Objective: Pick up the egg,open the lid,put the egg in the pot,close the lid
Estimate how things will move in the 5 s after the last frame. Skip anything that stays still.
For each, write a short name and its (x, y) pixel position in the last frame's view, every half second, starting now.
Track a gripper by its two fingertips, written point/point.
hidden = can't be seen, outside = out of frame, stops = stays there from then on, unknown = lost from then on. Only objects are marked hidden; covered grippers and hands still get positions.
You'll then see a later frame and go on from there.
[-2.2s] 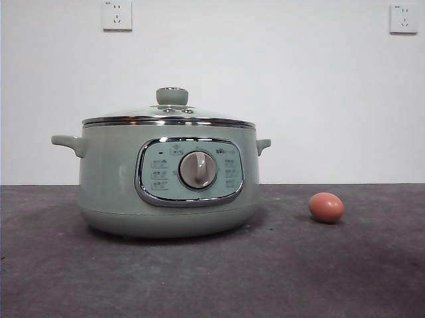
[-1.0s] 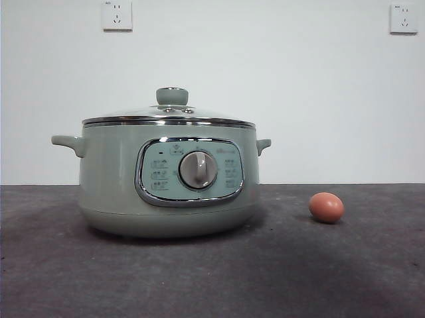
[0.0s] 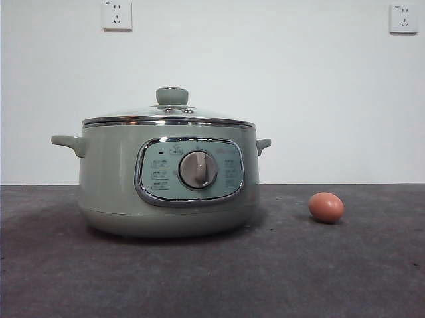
glass lid with green knob: (169, 112) (169, 112) (169, 112) (169, 112) (169, 112) (169, 112) (166, 108) (161, 55) hidden hidden hidden
left gripper: outside outside outside (149, 75)/(189, 56) (150, 109)/(193, 103) (160, 103)/(189, 101) (157, 99)/(186, 97) (147, 34)/(179, 33) outside outside outside
right gripper: outside outside outside outside outside outside outside (370, 32)/(421, 46) (313, 148)/(367, 160) (305, 195)/(358, 201) (304, 205)/(342, 206)

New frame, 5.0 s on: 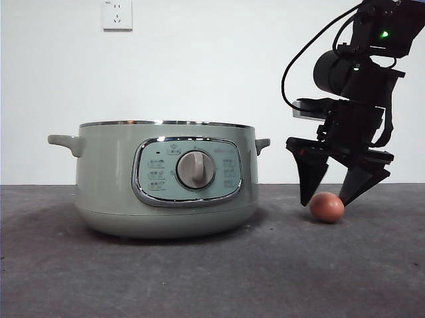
brown egg: (326, 207) (329, 207) (268, 63) hidden hidden hidden hidden hidden hidden hidden hidden
glass lid with green knob: hidden hidden hidden hidden hidden hidden hidden (94, 8) (160, 61) (169, 108) (169, 110)
left gripper: outside outside outside outside outside outside outside outside (149, 41)/(180, 39) (161, 99)/(189, 96) (160, 101)/(189, 99)
right gripper: (303, 205)/(342, 206) (314, 207)/(344, 206) (257, 61)/(282, 63) (174, 113)/(199, 117) (159, 146)/(189, 150) (161, 138)/(197, 143) (193, 0)/(230, 13) outside outside outside outside

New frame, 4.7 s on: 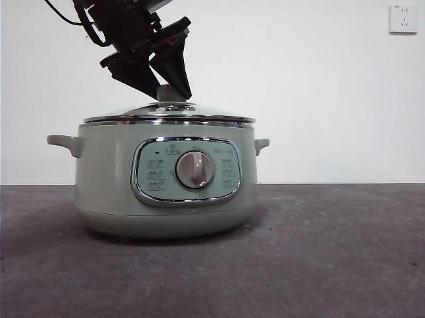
left gripper: (161, 101)/(189, 98) (159, 102)/(188, 99) (157, 103)/(186, 101) (153, 106)/(189, 101) outside outside outside outside outside outside outside

